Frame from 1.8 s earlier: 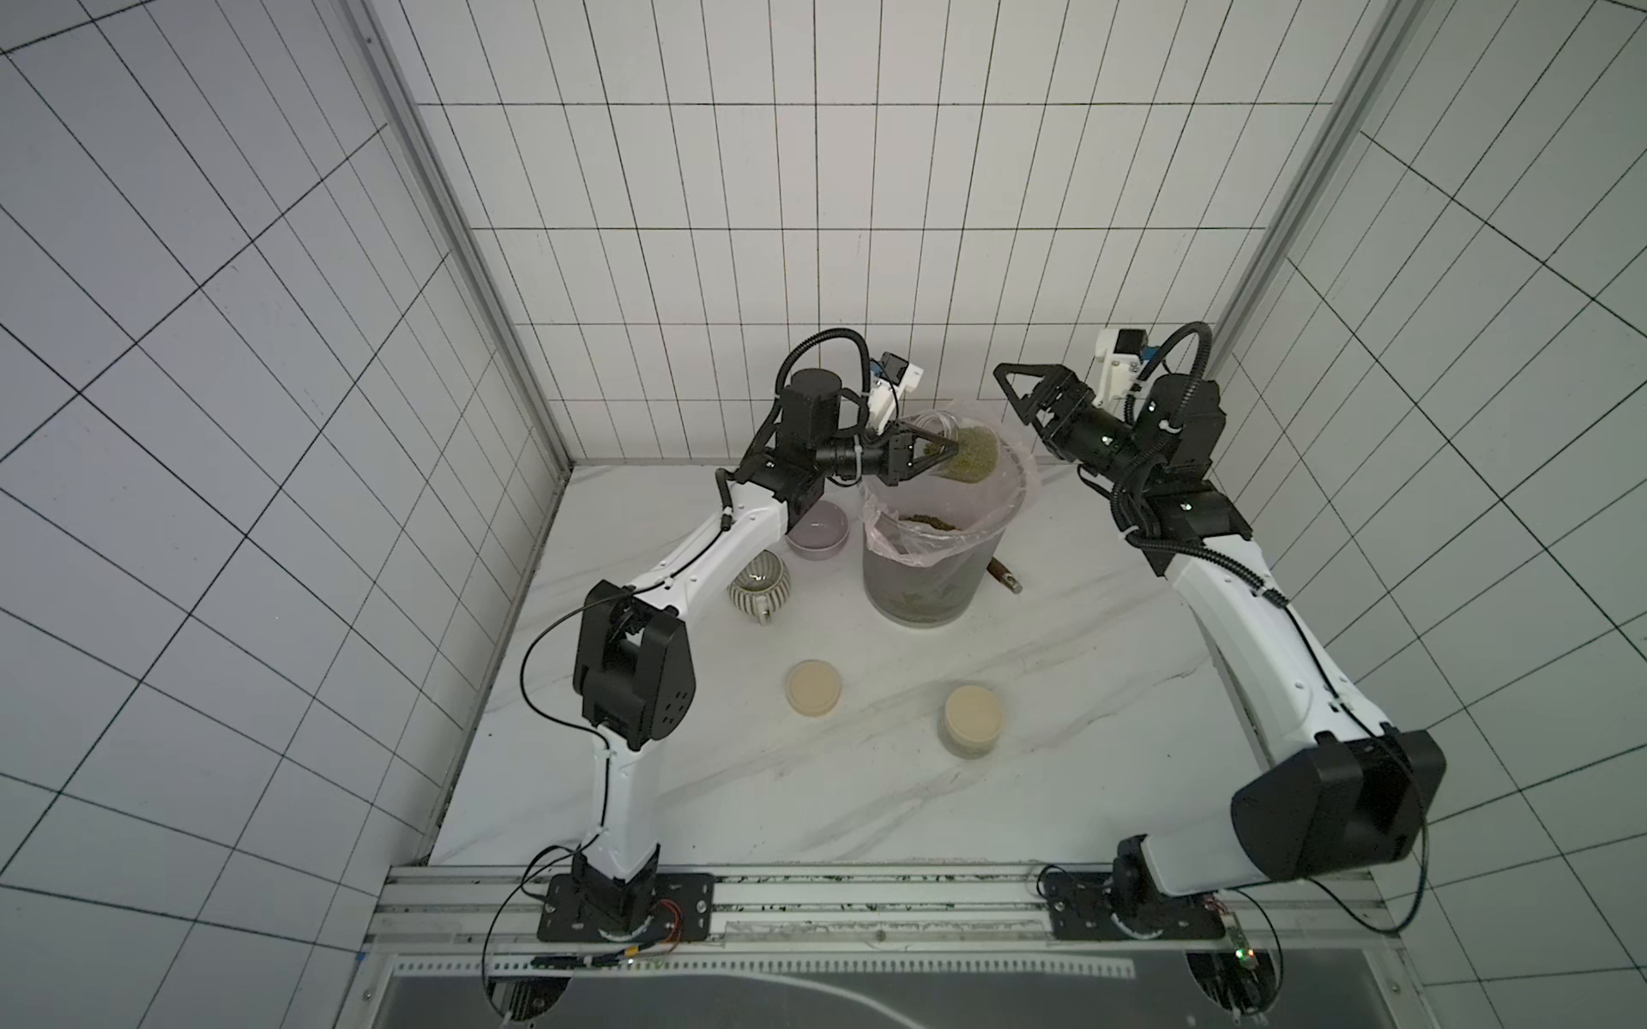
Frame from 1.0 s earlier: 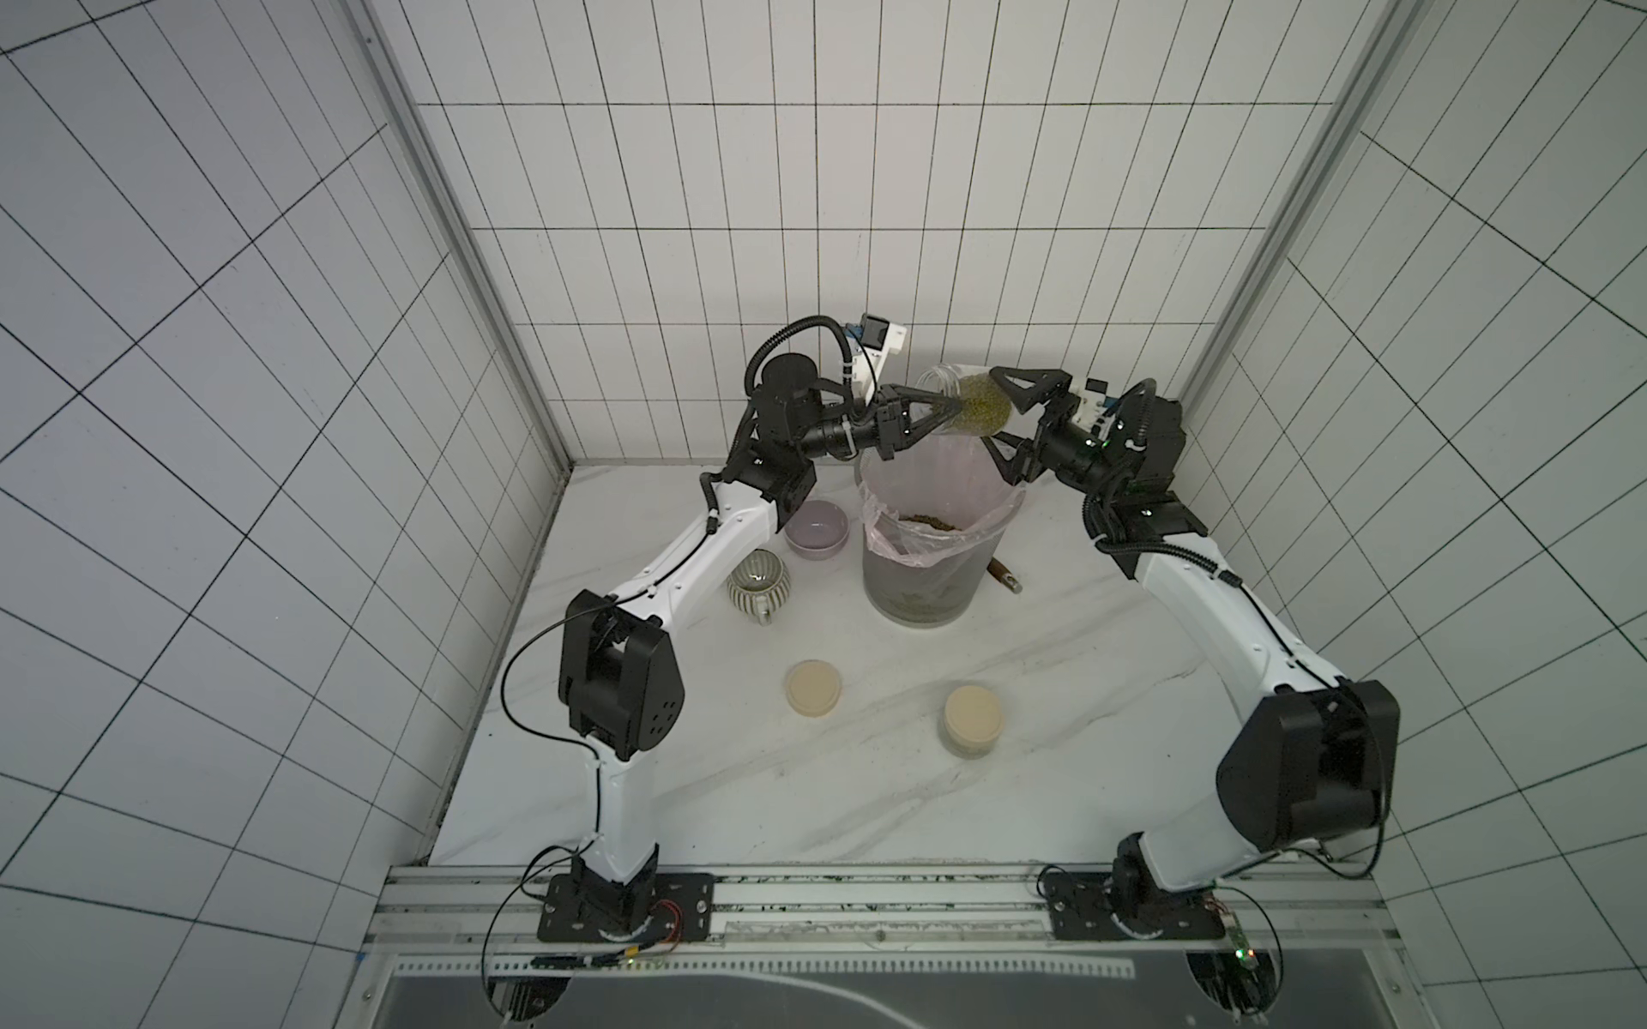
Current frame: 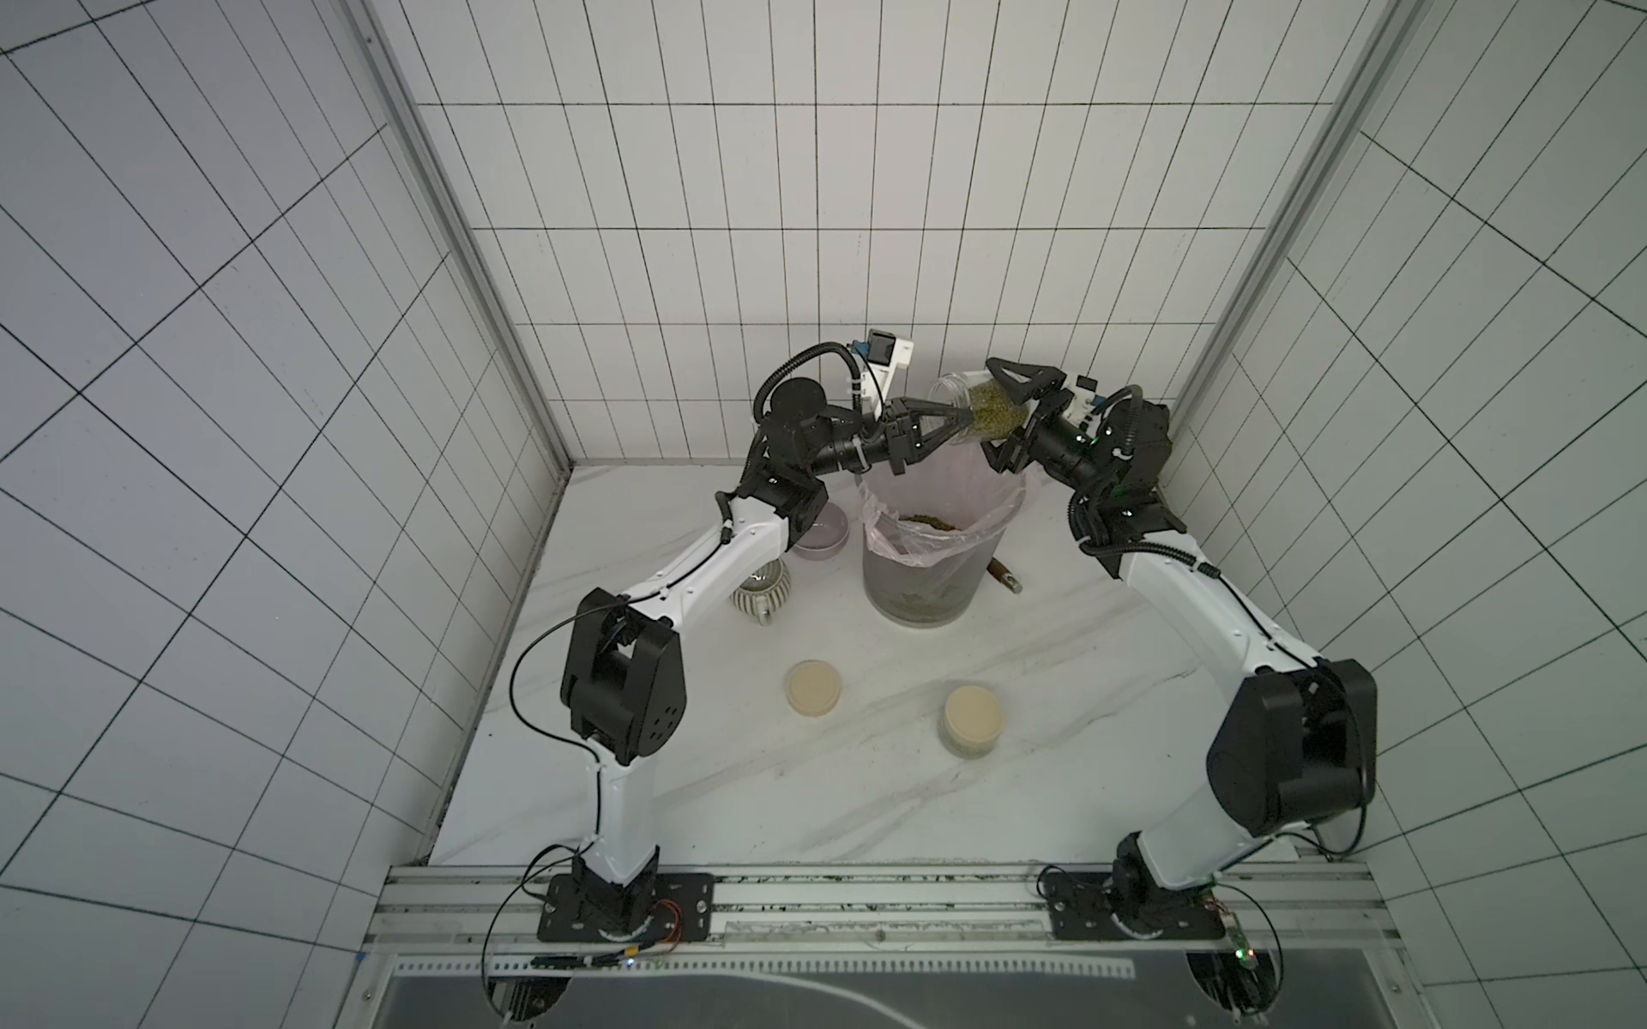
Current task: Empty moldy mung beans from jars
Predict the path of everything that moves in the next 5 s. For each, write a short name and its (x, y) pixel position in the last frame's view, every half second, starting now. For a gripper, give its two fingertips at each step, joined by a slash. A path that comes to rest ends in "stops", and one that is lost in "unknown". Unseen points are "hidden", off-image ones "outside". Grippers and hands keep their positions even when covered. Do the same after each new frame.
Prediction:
open clear glass jar: (986, 404) (980, 409) (979, 414) (970, 432) (959, 436) (948, 440) (938, 440) (932, 427) (925, 423) (909, 430) (895, 436)
robot's left gripper: (973, 416)/(974, 417) (972, 419)/(980, 429) (963, 412)/(984, 436) (918, 419)/(947, 440) (897, 421)/(929, 443) (873, 433)/(907, 455) (864, 446)/(901, 467) (851, 458)/(890, 483) (844, 471)/(883, 495) stops
robot's right gripper: (988, 361)/(969, 412) (984, 366)/(968, 416) (983, 370)/(968, 420) (978, 389)/(973, 436) (973, 379)/(982, 419) (951, 398)/(981, 421) (901, 424)/(949, 421) (905, 423)/(960, 406) (894, 411)/(953, 383) (908, 432)/(966, 404) (889, 459)/(937, 423)

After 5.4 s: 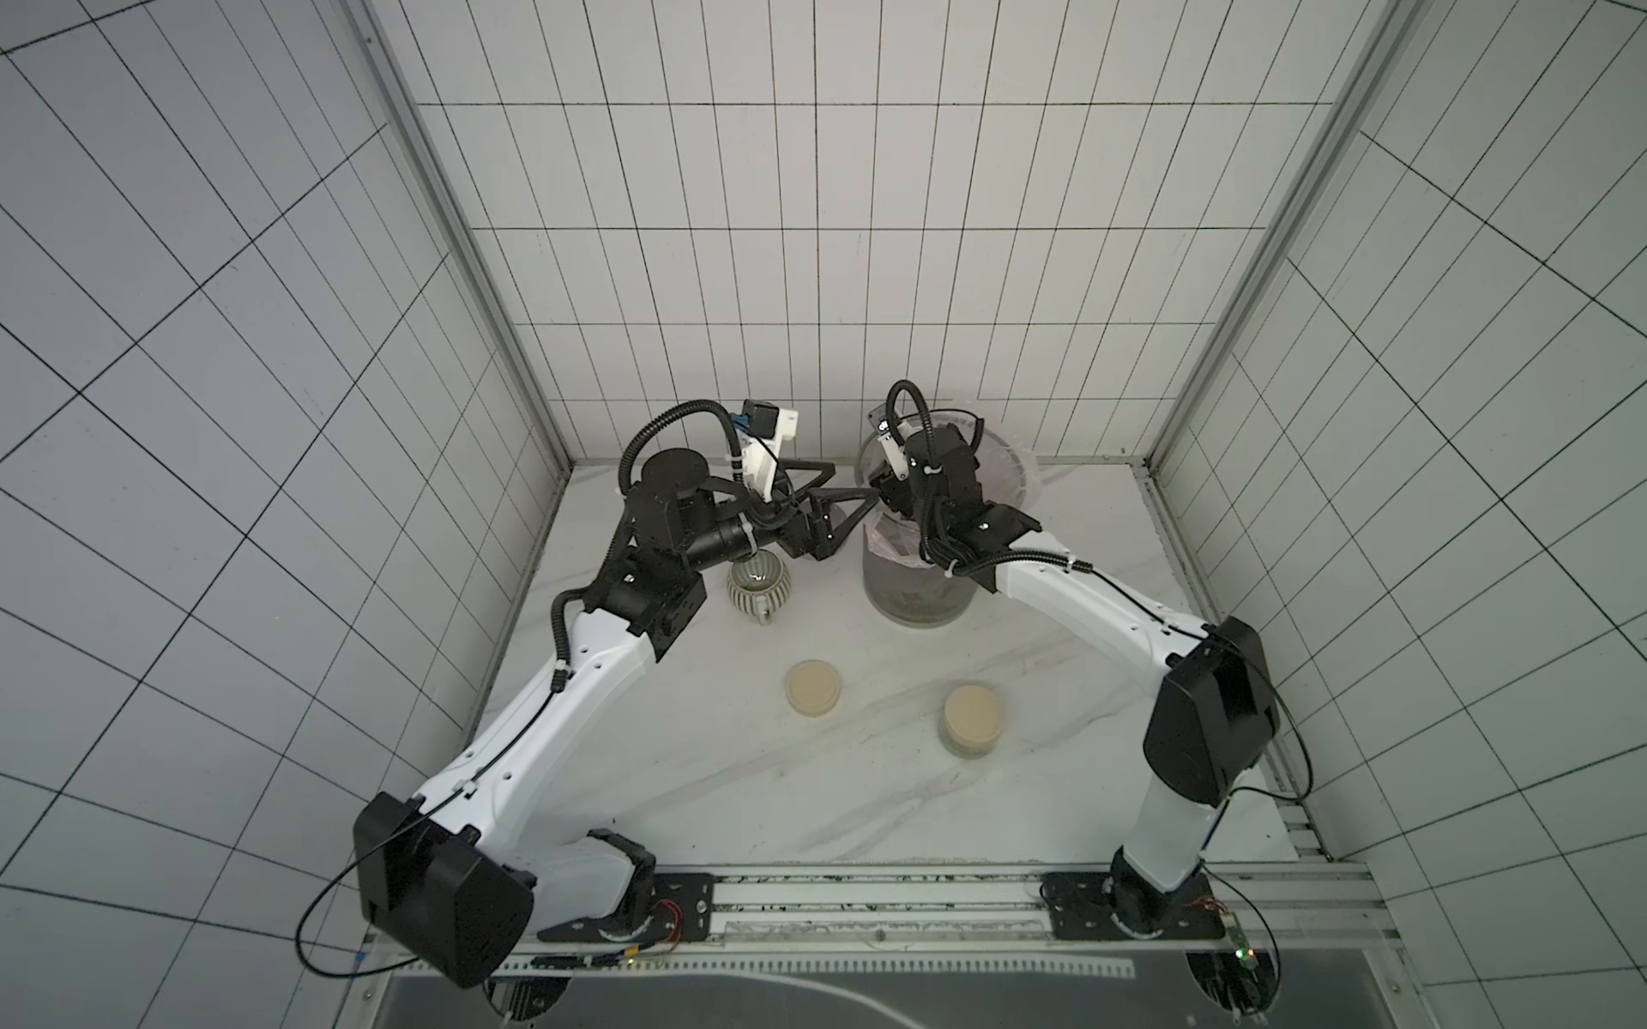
open clear glass jar: (893, 448) (976, 411) (994, 412) (979, 424) (975, 428) (968, 430) (960, 431) stops
robot's left gripper: (834, 469)/(875, 495) (831, 467)/(873, 493) (832, 466)/(874, 491) (835, 463)/(877, 486) (837, 468)/(879, 491) (840, 472)/(881, 496) (840, 467)/(881, 491) (905, 457)/(937, 463) (933, 432)/(957, 433) (958, 438)/(967, 437) (968, 434)/(972, 435)
robot's right gripper: (891, 460)/(943, 429) (967, 385)/(1025, 383) (987, 363)/(1017, 382) (936, 410)/(983, 411) (955, 390)/(1012, 385) (947, 385)/(1007, 374) (958, 387)/(1005, 389) (962, 376)/(981, 399) (958, 385)/(967, 413) stops

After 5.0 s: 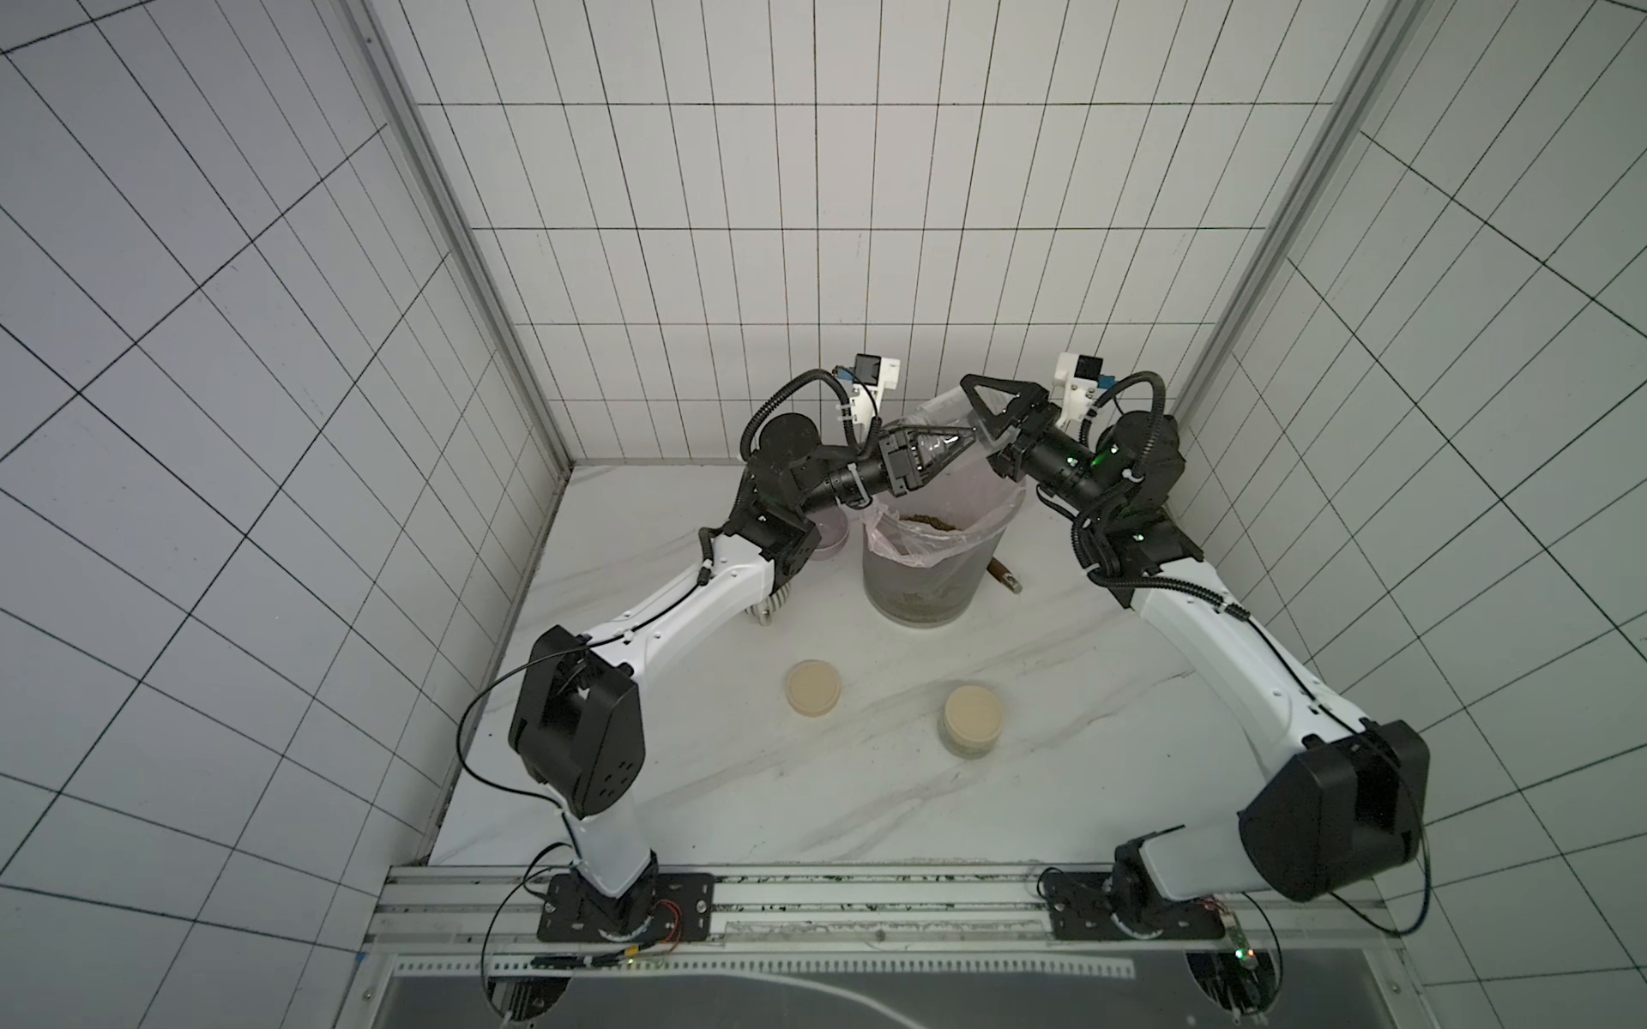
open clear glass jar: (955, 422) (906, 432) (885, 442) (789, 495) (729, 612) (716, 650) stops
robot's left gripper: (968, 434)/(972, 435) (919, 432)/(923, 431) (898, 444)/(903, 443) (780, 475)/(786, 474) (751, 615)/(758, 614) (745, 638)/(752, 636) (719, 623)/(765, 614) (716, 589)/(772, 585) (776, 538)/(839, 542) stops
robot's right gripper: (963, 381)/(966, 412) (1003, 373)/(1007, 406) (1023, 376)/(1024, 407) (1042, 382)/(1045, 413) (1044, 391)/(1049, 423) (1044, 396)/(1051, 428) (1042, 401)/(1052, 434) (1051, 425)/(1090, 456) (994, 581)/(1057, 597) (951, 689)/(1017, 693) (940, 720)/(1006, 714)

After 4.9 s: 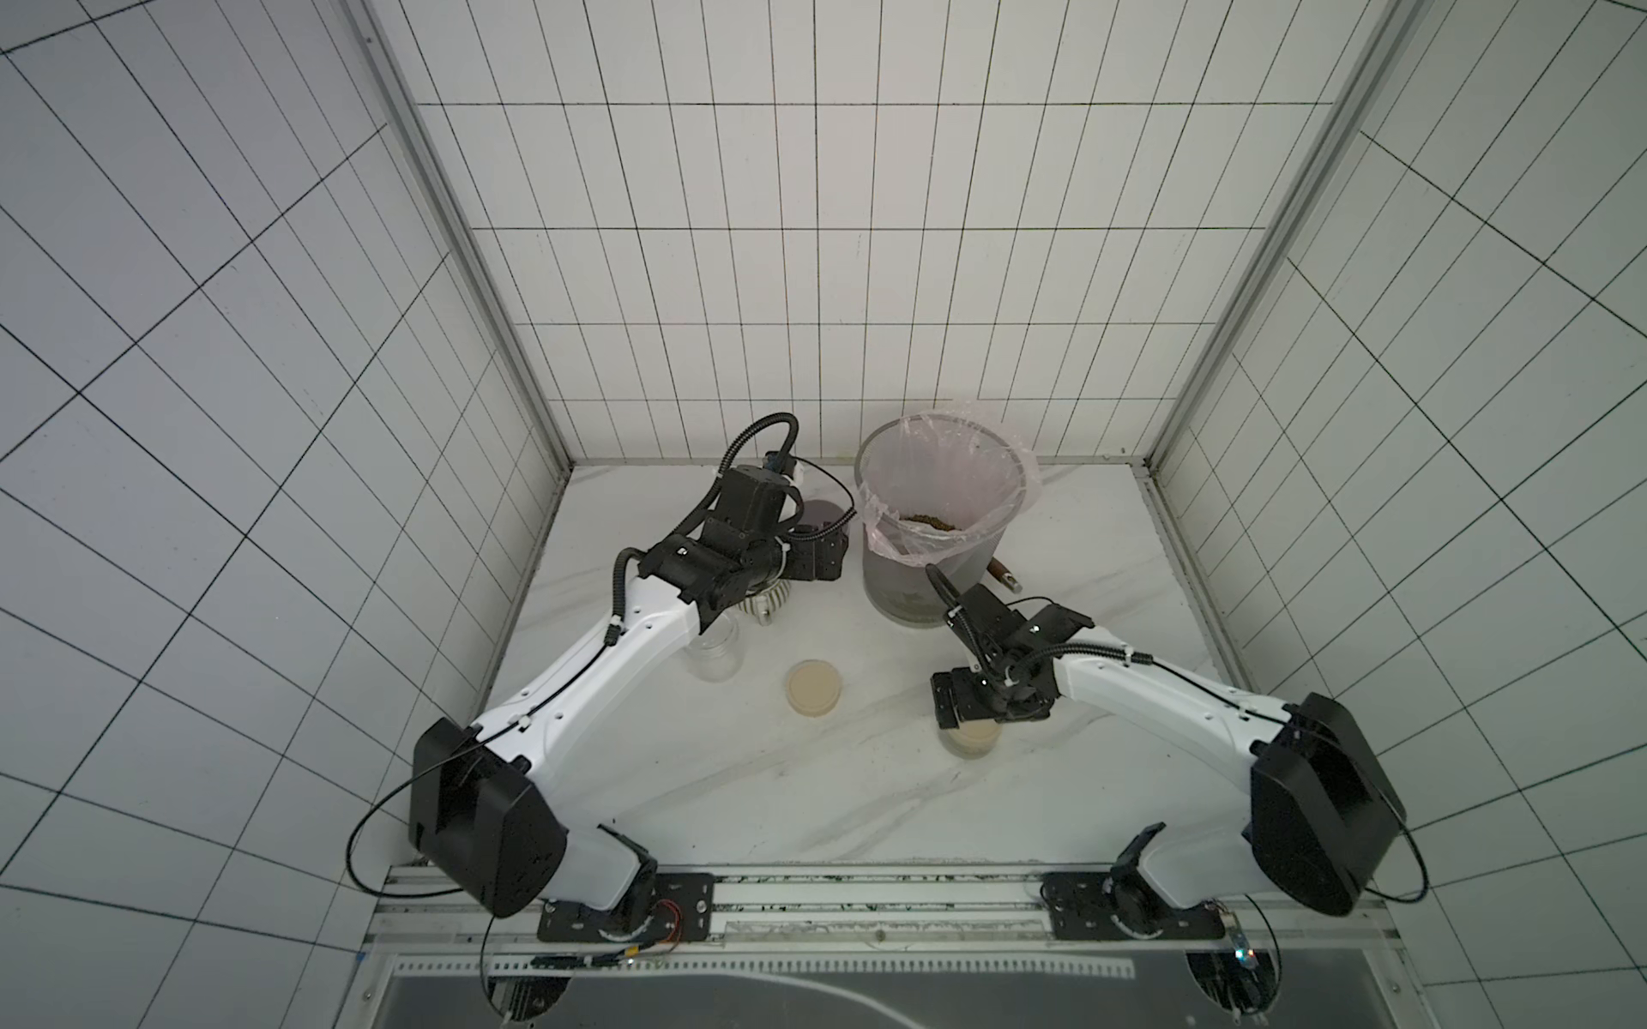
jar with beige lid: (970, 720) (974, 720) (954, 703) (919, 677) (885, 651) (864, 633) (862, 627) (866, 624) (870, 610) (875, 589) (878, 576)
robot's left gripper: (783, 540)/(846, 544) (784, 549)/(846, 553) (786, 563)/(844, 576) (806, 591)/(847, 638) (832, 609)/(859, 674) (846, 606)/(868, 676) (859, 606)/(879, 660) (862, 605)/(883, 657) (876, 594)/(897, 638) (884, 579)/(900, 622) (886, 572)/(898, 619)
robot's right gripper: (939, 718)/(1005, 713) (949, 720)/(1003, 713) (934, 714)/(986, 706) (881, 652)/(928, 642) (857, 620)/(896, 613) (849, 618)/(883, 613) (849, 613)/(880, 609) (853, 609)/(883, 605) (862, 592)/(890, 582) (866, 576)/(886, 558) (872, 573)/(886, 553)

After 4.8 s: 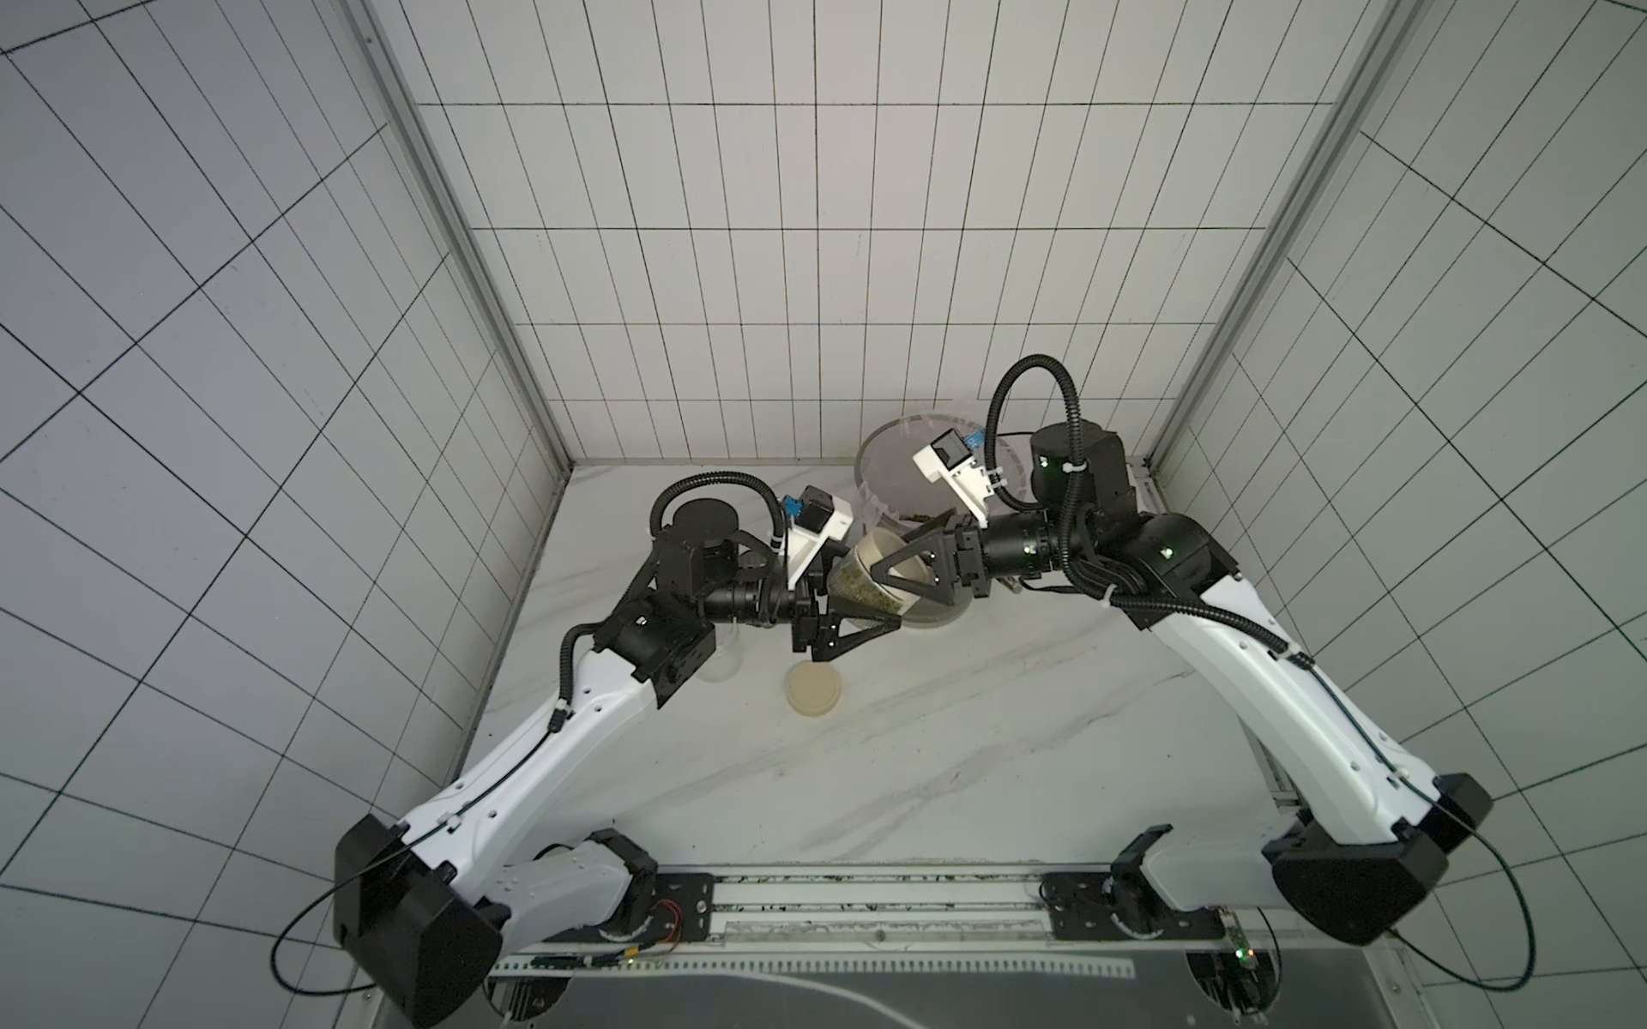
robot's left gripper: (886, 574)/(898, 620) (888, 581)/(898, 629) (864, 563)/(886, 619) (855, 553)/(878, 616) (850, 558)/(873, 621) (848, 561)/(872, 623) (850, 567)/(872, 629) (860, 572)/(881, 632) (871, 589)/(891, 641) stops
robot's right gripper: (871, 575)/(886, 554) (857, 549)/(877, 532) (864, 521)/(904, 543) (865, 510)/(907, 561) (845, 531)/(891, 579) (847, 558)/(890, 594) (848, 569)/(889, 598) (858, 571)/(899, 587) (869, 588)/(902, 581) (881, 601)/(902, 570) (882, 601)/(907, 561)

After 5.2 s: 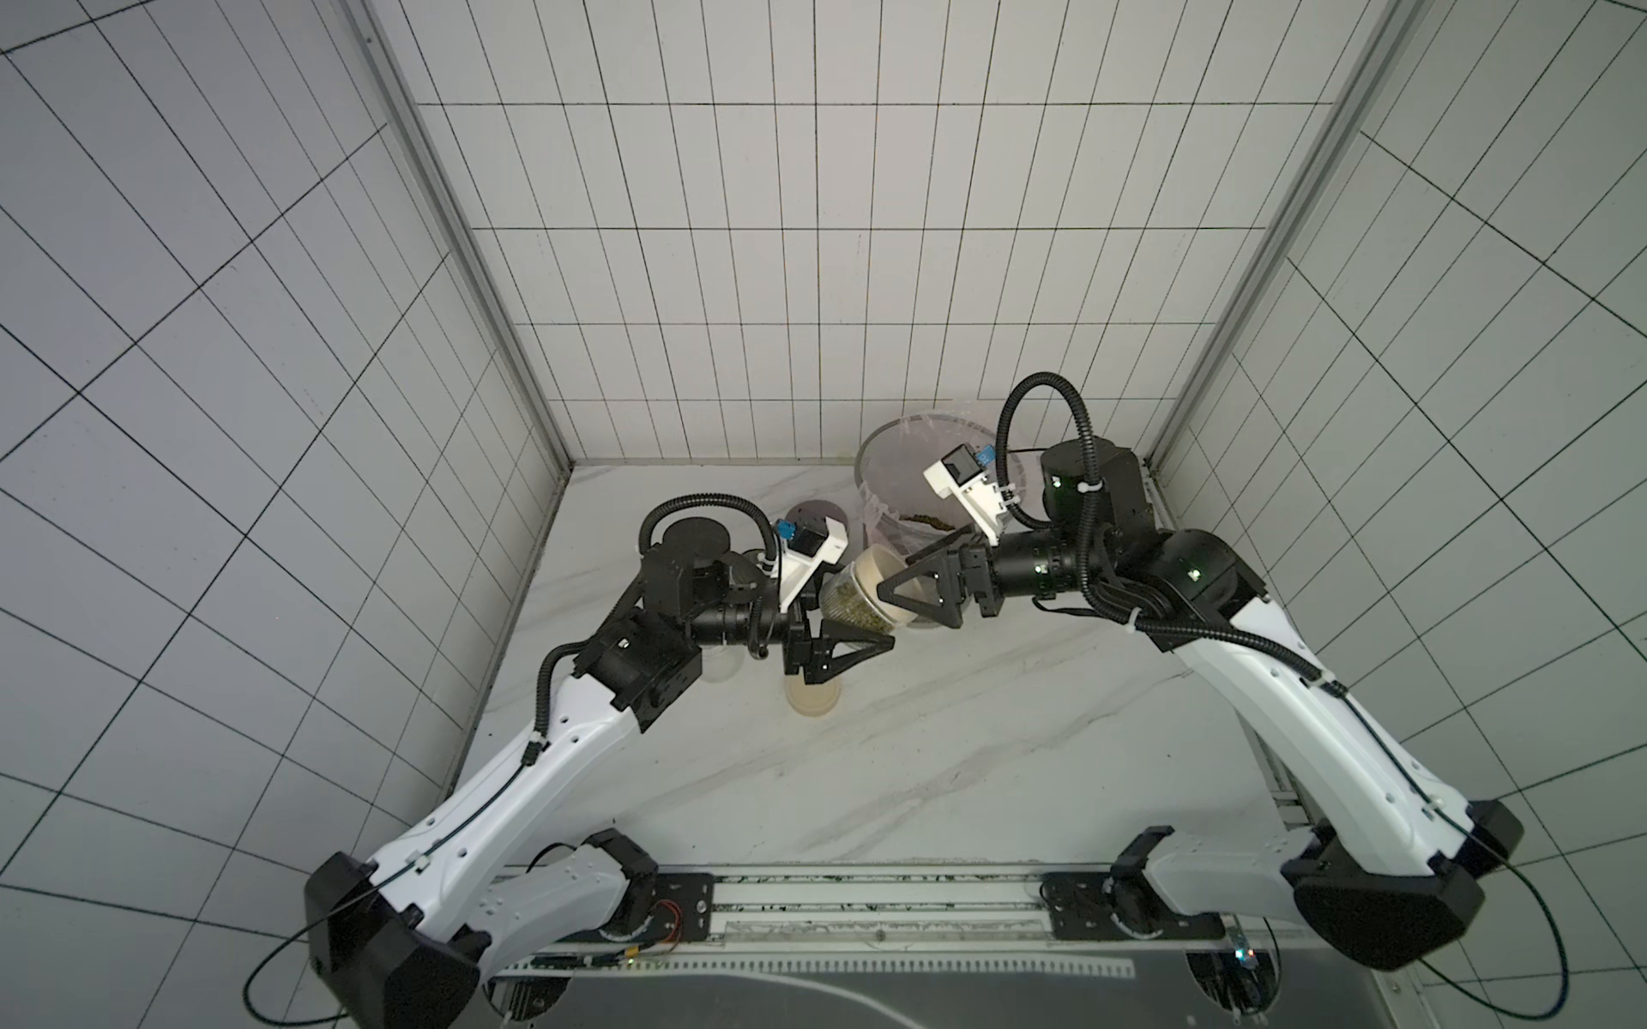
jar with beige lid: (867, 594) (869, 594) (871, 600) (872, 606) (872, 607) (875, 593) (879, 569) (876, 543) stops
robot's left gripper: (876, 587)/(891, 640) (874, 577)/(889, 639) (872, 584)/(888, 647) (870, 584)/(886, 646) (871, 580)/(889, 642) (874, 571)/(895, 629) (878, 555)/(903, 606) (882, 537)/(902, 583) (890, 517)/(904, 565) stops
robot's right gripper: (879, 587)/(908, 564) (873, 531)/(910, 555) (867, 552)/(915, 591) (866, 569)/(916, 610) (868, 574)/(911, 607) (869, 563)/(907, 590) (871, 547)/(904, 557) (873, 528)/(899, 517) (880, 512)/(899, 486) (876, 500)/(903, 472) (895, 468)/(932, 480)

